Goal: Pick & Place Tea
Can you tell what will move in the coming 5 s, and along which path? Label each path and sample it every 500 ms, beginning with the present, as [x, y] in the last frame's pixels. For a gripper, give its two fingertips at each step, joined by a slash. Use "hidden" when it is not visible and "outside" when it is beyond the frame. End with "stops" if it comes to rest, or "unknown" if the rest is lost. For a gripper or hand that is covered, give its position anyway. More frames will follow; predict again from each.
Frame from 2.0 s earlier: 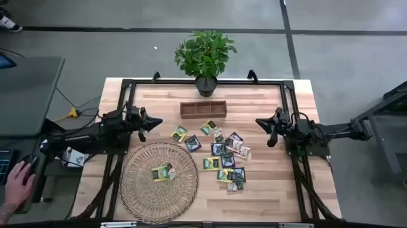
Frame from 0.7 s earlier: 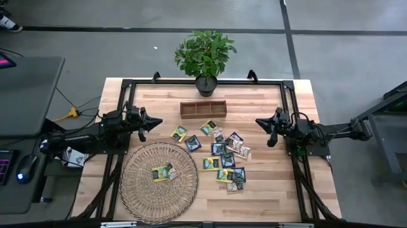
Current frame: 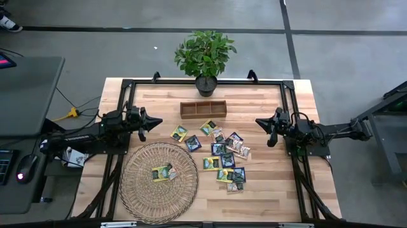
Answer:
robot's left gripper: [163, 122]/[163, 122] [163, 127]/[163, 127] [157, 132]/[157, 132] [154, 133]/[154, 133] [154, 134]/[154, 134] [148, 129]/[148, 129] [144, 132]/[144, 132] [140, 139]/[140, 139] [150, 137]/[150, 137] [147, 148]/[147, 148] [148, 167]/[148, 167]
robot's right gripper: [255, 121]/[255, 121] [255, 121]/[255, 121] [255, 121]/[255, 121] [255, 121]/[255, 121] [257, 119]/[257, 118] [259, 112]/[259, 111] [223, 128]/[223, 128] [196, 151]/[196, 151] [202, 145]/[202, 145] [196, 149]/[196, 149] [193, 154]/[193, 154]

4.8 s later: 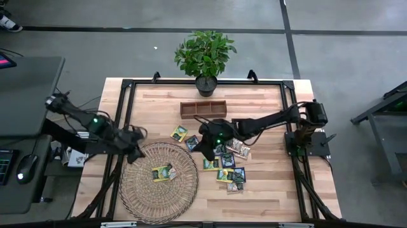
robot's left gripper: [145, 158]/[145, 158] [151, 176]/[151, 176] [154, 173]/[154, 173] [155, 171]/[155, 171] [155, 171]/[155, 171] stops
robot's right gripper: [193, 152]/[193, 152] [190, 158]/[190, 158] [186, 159]/[186, 159] [178, 159]/[178, 159] [164, 174]/[168, 172] [167, 173]/[171, 171] [171, 171]/[177, 170] [171, 170]/[176, 168] stops

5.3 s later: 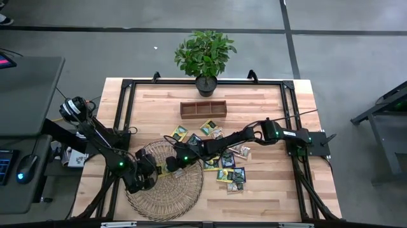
yellow-green tea packet: [163, 169] [164, 170] [170, 162] [179, 151] [190, 147] [193, 139] [195, 129] [195, 118] [194, 114] [193, 112] [193, 110]
beige tea packet: [177, 170] [177, 170] hidden [187, 161] stops
round wicker tray: [164, 181] [164, 181] [170, 176] [173, 173] stops
dark blue tea packet: [194, 141] [194, 141] [198, 138] [202, 136] stops
yellow-green tea packet: [211, 163] [211, 163] [216, 161] [220, 158] [219, 158] hidden [219, 158] stops
robot's left gripper: [158, 168]/[158, 168] [157, 169]/[157, 170] [153, 162]/[154, 162] [155, 160]/[155, 160] [161, 157]/[161, 157] [171, 151]/[171, 151] [180, 138]/[180, 139] [183, 120]/[182, 127] [186, 113]/[184, 119] [188, 106]/[187, 110] [188, 107]/[188, 107]
robot's right gripper: [171, 170]/[172, 170] [173, 170]/[173, 170] [177, 158]/[177, 158] [180, 154]/[181, 154] [201, 158]/[201, 158] [203, 146]/[203, 146] [203, 134]/[203, 134] [202, 122]/[202, 122] [199, 117]/[199, 117] stops

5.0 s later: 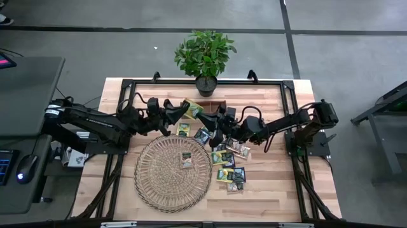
robot's left gripper: [188, 107]/[188, 107] [188, 108]/[188, 108] [188, 108]/[188, 108] [187, 104]/[187, 104] [190, 103]/[190, 103] [189, 102]/[189, 102] [189, 102]/[189, 103] [183, 103]/[185, 108] [176, 122]/[176, 124] [172, 134]/[173, 136] [173, 145]/[173, 146]
robot's right gripper: [197, 115]/[197, 115] [195, 118]/[197, 113] [212, 119]/[216, 111] [222, 122]/[226, 113] [222, 124]/[226, 115] [223, 126]/[226, 117] [223, 127]/[226, 118] [223, 131]/[225, 122] [209, 138]/[211, 131] [201, 135]/[201, 135] [199, 151]/[199, 151]

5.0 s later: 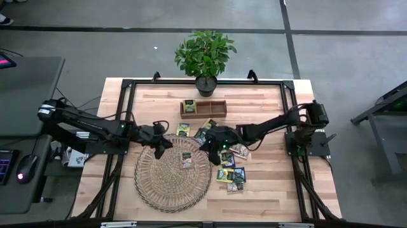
robot's left gripper: [173, 145]/[173, 146] [175, 152]/[175, 153] [178, 154]/[179, 155] [178, 154]/[179, 155] [178, 153]/[179, 155] [178, 152]/[179, 153] [177, 154]/[180, 155] [180, 155]/[184, 157] [182, 158]/[185, 160] [182, 162]/[182, 162] [182, 162]/[182, 162]
robot's right gripper: [199, 151]/[199, 151] [191, 162]/[191, 162] [191, 167]/[191, 167] [192, 166]/[192, 166] [192, 166]/[192, 166] [192, 169]/[192, 169] [193, 169]/[193, 169] [193, 169]/[193, 169] [193, 169]/[193, 169] [193, 169]/[193, 169] [192, 164]/[192, 164]

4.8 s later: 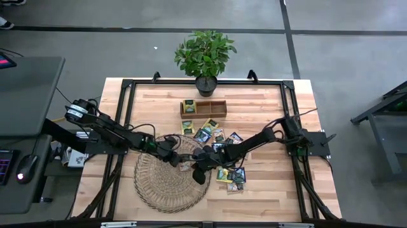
beige tea packet: [185, 163] [187, 158] [189, 127] [195, 118] [201, 109] [203, 101] [203, 102] [202, 103] stops
robot's left gripper: [182, 162]/[182, 162] [184, 156]/[184, 156] [187, 125]/[187, 125] [193, 110]/[193, 110] [204, 105]/[204, 105] [201, 98]/[201, 98] [200, 100]/[200, 100] [200, 100]/[201, 100] [199, 98]/[201, 101] [196, 98]/[198, 100] [199, 106]/[199, 106]
robot's right gripper: [192, 168]/[192, 168] [208, 152]/[208, 152] [225, 155]/[225, 155] [236, 156]/[236, 156] [245, 150]/[245, 150] [245, 148]/[245, 148] [245, 147]/[245, 147] [245, 147]/[245, 147] [244, 147]/[244, 147] [243, 144]/[243, 144] [242, 142]/[242, 142]

